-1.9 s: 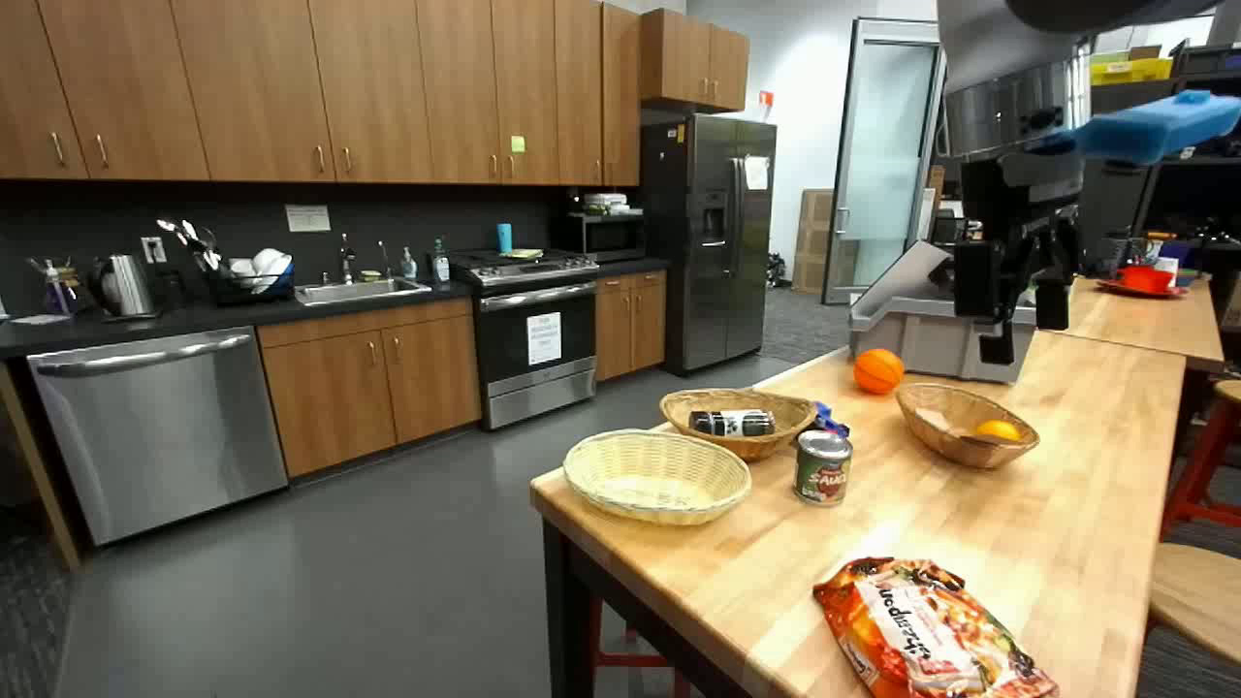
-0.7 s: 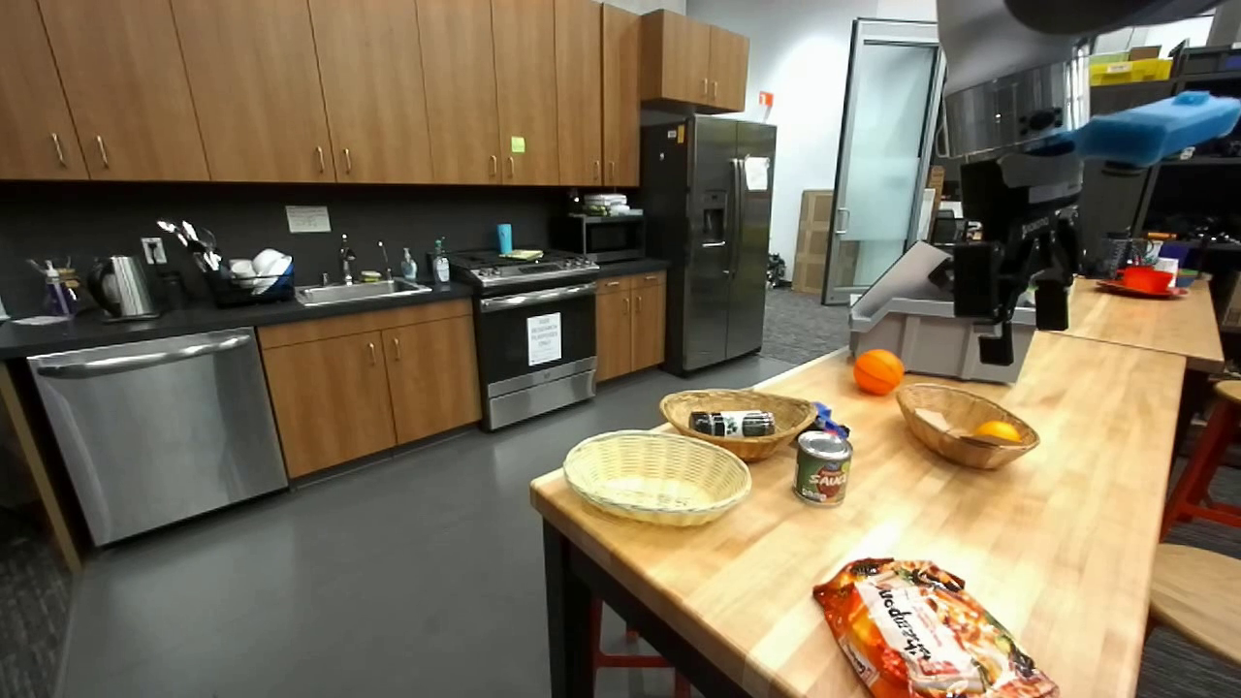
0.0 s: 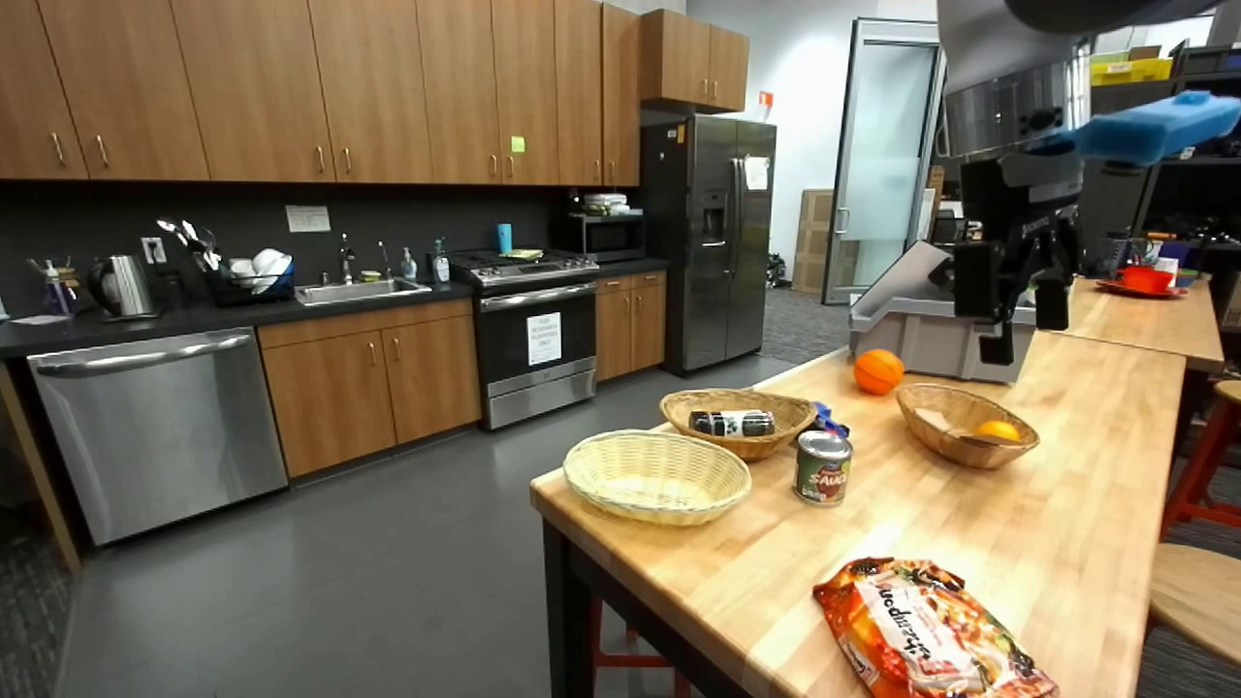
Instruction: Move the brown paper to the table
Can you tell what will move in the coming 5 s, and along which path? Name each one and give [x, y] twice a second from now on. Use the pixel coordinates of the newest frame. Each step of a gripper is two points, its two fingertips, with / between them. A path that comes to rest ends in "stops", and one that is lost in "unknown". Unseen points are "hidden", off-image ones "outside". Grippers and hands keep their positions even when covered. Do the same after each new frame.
gripper: [1048, 333]/[999, 365] [1046, 334]/[997, 366] [1033, 348]/[987, 381] [1055, 389]/[1004, 420] [1073, 415]/[1016, 441] [1061, 398]/[1002, 423] [1045, 381]/[992, 421] [1081, 406]/[1030, 454] [1095, 418]/[1045, 469] [1065, 362]/[1024, 418] [1019, 357]/[986, 412]

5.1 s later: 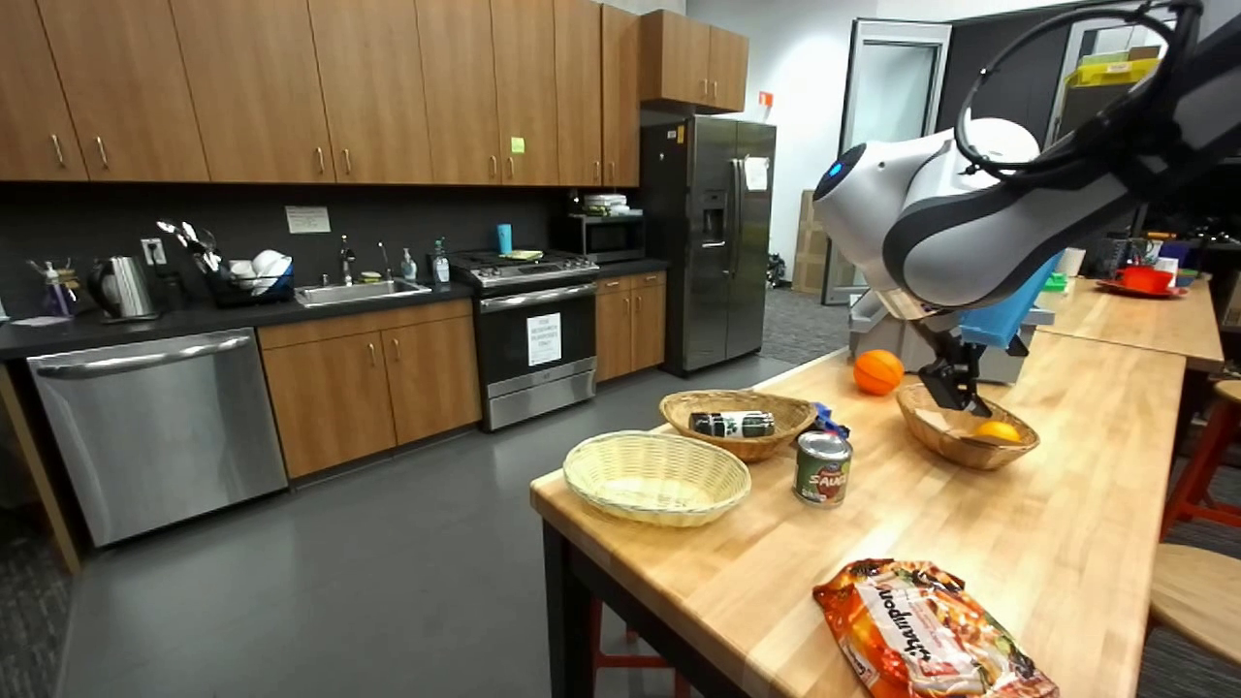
gripper: [1017, 357]/[984, 413] [1018, 370]/[987, 426] [1008, 396]/[979, 452] [1037, 420]/[1006, 477] [1070, 444]/[1040, 503] [1038, 405]/[1009, 462] [1019, 392]/[991, 448] [1007, 394]/[981, 450] [1016, 400]/[990, 457] [1025, 400]/[999, 458] [1028, 406]/[1000, 463]

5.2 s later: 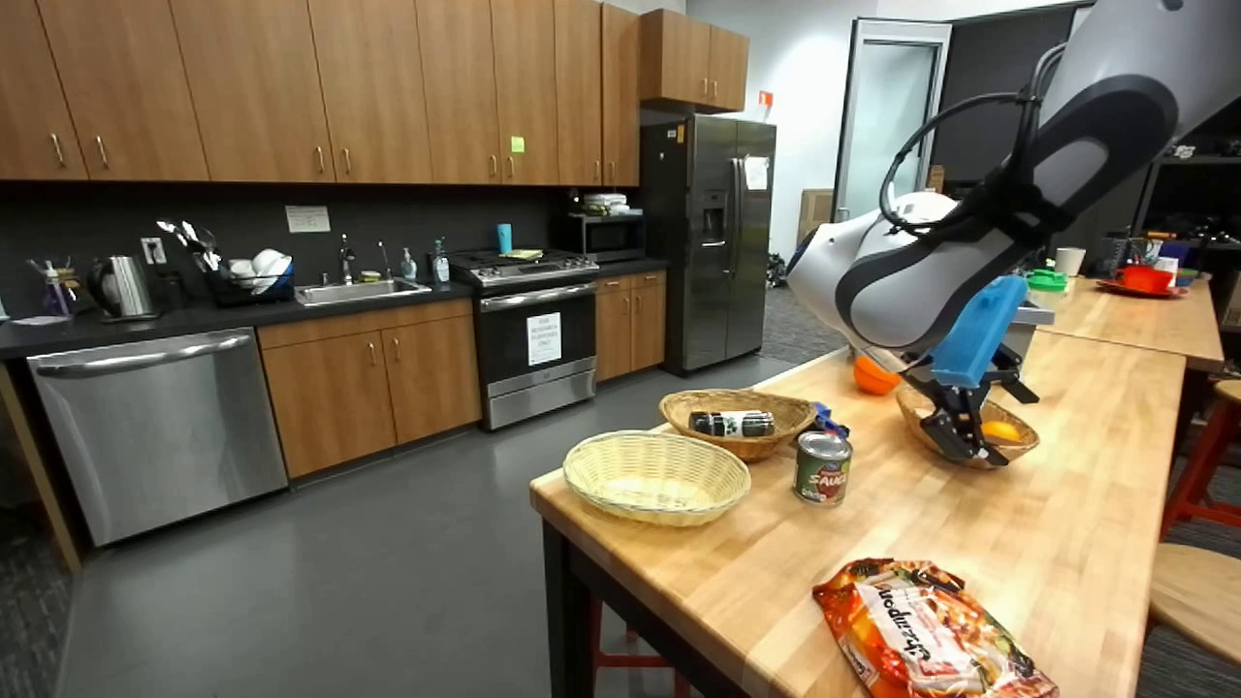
brown paper: [942, 423] [942, 423] [942, 423] [942, 423] hidden hidden hidden [942, 423] [942, 423] [955, 426] [978, 431]
gripper: [1030, 405]/[1002, 462] [1047, 394]/[1023, 454] [1046, 393]/[1021, 453] [1043, 394]/[1019, 454] [1005, 442]/[987, 503] [1025, 454]/[1009, 515] [1061, 422]/[1047, 485] [1050, 392]/[1037, 454] [1004, 410]/[989, 468] [1002, 439]/[994, 479] [1005, 460]/[1004, 466]

